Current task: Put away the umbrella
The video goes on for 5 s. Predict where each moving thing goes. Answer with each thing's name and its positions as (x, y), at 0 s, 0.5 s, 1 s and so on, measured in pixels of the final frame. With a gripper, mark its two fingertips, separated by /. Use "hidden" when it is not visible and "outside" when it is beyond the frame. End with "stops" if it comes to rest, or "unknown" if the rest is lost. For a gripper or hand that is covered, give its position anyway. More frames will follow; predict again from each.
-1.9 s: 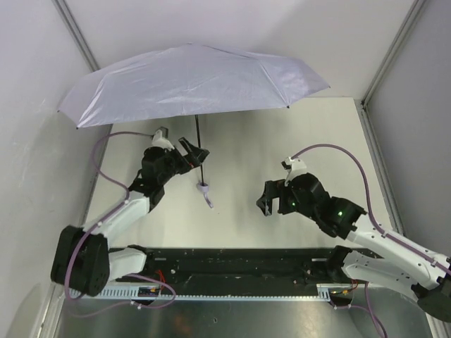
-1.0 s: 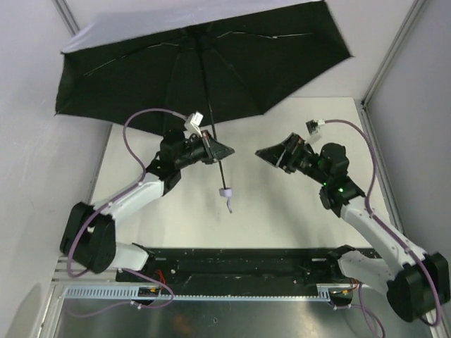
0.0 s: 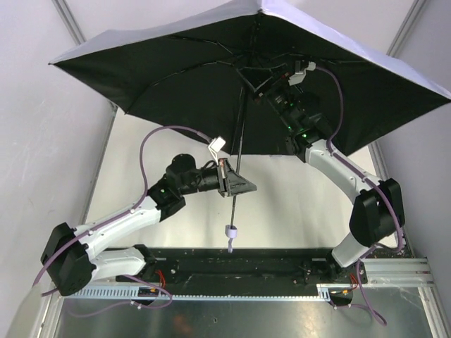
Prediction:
lavender folding umbrella: (248, 83) (253, 84) (257, 88) (254, 82) (256, 90) (254, 92) (254, 98) (241, 98) (249, 135) (251, 161) (250, 167)
robot's left gripper: (256, 186)/(256, 186) (256, 186)/(256, 186) (251, 178)/(252, 178) (248, 170)/(249, 170) (245, 180)/(250, 180) (246, 175)/(246, 175) (237, 166)/(240, 165) (215, 191)/(218, 202) (166, 192)/(169, 219) (189, 164)/(204, 164) (190, 168)/(205, 169)
robot's right gripper: (239, 67)/(240, 78) (246, 62)/(246, 72) (248, 75)/(248, 77) (229, 112)/(230, 114) (238, 99)/(238, 101) (231, 105)/(231, 107) (227, 139)/(227, 140) (223, 112)/(223, 114) (235, 158)/(237, 160) (243, 192)/(245, 193) (241, 201)/(242, 201)

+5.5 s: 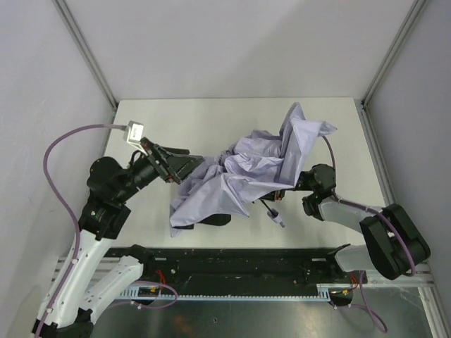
lavender folding umbrella: (248, 173) (248, 174) (254, 172) (243, 165) (226, 172) (214, 176) (240, 156) (248, 157) (236, 171) (233, 173) (247, 173)
robot's left gripper: (190, 150)/(203, 155) (226, 160)/(233, 174) (243, 155)/(247, 162) (228, 146)/(231, 149) (213, 144)/(217, 144) (209, 145)/(213, 144) (176, 146)/(186, 153) (197, 170)/(206, 179) (213, 167)/(218, 172) (219, 161)/(224, 165) (201, 170)/(210, 182)
robot's right gripper: (246, 192)/(245, 189) (244, 193)/(243, 190) (245, 196)/(244, 193) (238, 193)/(244, 177) (229, 199)/(242, 179) (224, 185)/(225, 185) (252, 165)/(252, 165) (262, 166)/(262, 166) (254, 176)/(254, 176) (236, 198)/(236, 198) (249, 189)/(249, 189)

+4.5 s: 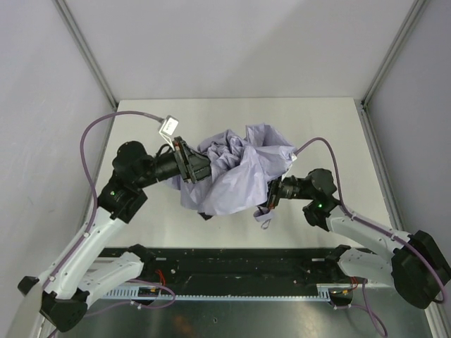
lavender folding umbrella: (233, 173) (247, 173) (248, 173) (248, 173) (243, 168) (248, 170) (254, 165) (254, 159) (224, 147) (218, 148) (218, 149)
robot's left gripper: (219, 161)/(224, 165) (201, 169)/(209, 181) (216, 174)/(224, 190) (226, 152)/(241, 162) (229, 148)/(237, 152) (239, 148)/(247, 154) (245, 149)/(252, 156) (241, 141)/(242, 142) (194, 141)/(195, 143) (196, 142)/(198, 143) (195, 136)/(197, 137)
robot's right gripper: (237, 197)/(236, 197) (249, 190)/(249, 189) (249, 189)/(249, 189) (244, 194)/(244, 194) (236, 197)/(236, 197) (237, 202)/(237, 202) (239, 204)/(239, 203) (237, 212)/(241, 191) (257, 198)/(272, 179) (248, 174)/(253, 163) (240, 168)/(240, 168)

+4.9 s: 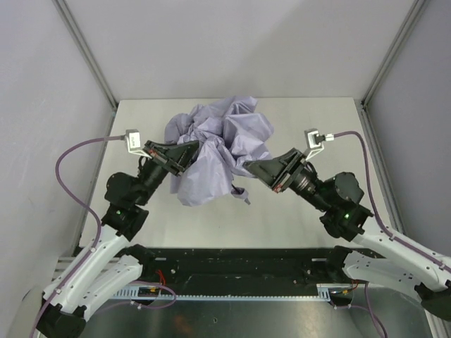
lavender folding umbrella: (218, 149) (218, 144) (218, 149) (218, 146) (221, 149) (222, 151) (223, 151) (226, 152) (231, 165) (236, 176) (239, 175)
robot's left gripper: (195, 139)/(197, 139) (197, 134)/(198, 134) (194, 136)/(195, 136) (193, 136)/(194, 136) (193, 142)/(194, 142) (194, 142)/(195, 142) (194, 140)/(195, 140) (201, 143)/(202, 143) (208, 149)/(209, 150) (212, 163)/(211, 166) (209, 171)/(208, 174)
robot's right gripper: (245, 162)/(245, 162) (188, 203)/(190, 200) (205, 232)/(209, 212) (202, 214)/(194, 203) (248, 194)/(241, 173) (235, 210)/(243, 194) (262, 193)/(280, 169) (204, 203)/(208, 193) (175, 202)/(182, 182) (296, 187)/(310, 161) (275, 201)/(282, 190)

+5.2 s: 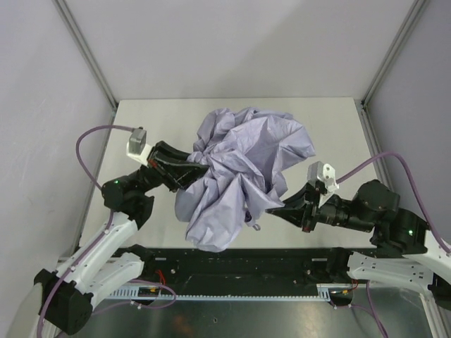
lavender folding umbrella: (240, 175) (239, 161) (237, 166) (231, 176) (229, 177) (233, 178) (228, 170) (223, 168) (224, 171) stops
robot's left gripper: (210, 160)/(209, 163) (220, 142)/(220, 144) (219, 153)/(219, 155) (223, 153)/(223, 153) (223, 152)/(223, 152) (222, 153)/(222, 154) (212, 143)/(213, 144) (211, 145)/(213, 145) (212, 148)/(214, 149) stops
robot's right gripper: (266, 208)/(266, 208) (195, 214)/(195, 214) (186, 190)/(187, 189) (186, 205)/(192, 192) (249, 173)/(262, 158) (288, 162)/(307, 161) (267, 181)/(275, 166) (229, 181)/(234, 177) (238, 179)/(247, 173) (246, 181)/(256, 174) (222, 181)/(239, 165)

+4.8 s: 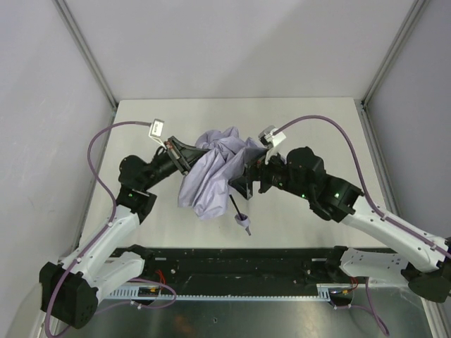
lavender folding umbrella: (222, 173) (221, 171) (221, 171) (222, 171) (231, 172) (281, 143) (295, 106) (243, 160) (237, 178) (230, 188) (229, 192)
robot's left gripper: (214, 150)/(215, 150) (219, 151)/(219, 152) (230, 157)/(230, 159) (231, 160)/(231, 163) (229, 158)/(227, 171) (190, 140)/(198, 149) (184, 162)/(194, 168) (171, 166)/(183, 169) (172, 185)/(184, 170) (188, 212)/(196, 191) (203, 211)/(210, 192)
robot's right gripper: (229, 181)/(248, 166) (215, 178)/(228, 161) (209, 184)/(220, 165) (211, 179)/(213, 176) (221, 186)/(223, 179) (268, 145)/(276, 142) (272, 117)/(277, 112) (232, 194)/(232, 187) (222, 206)/(224, 200) (215, 213)/(216, 208) (214, 215)/(215, 212)

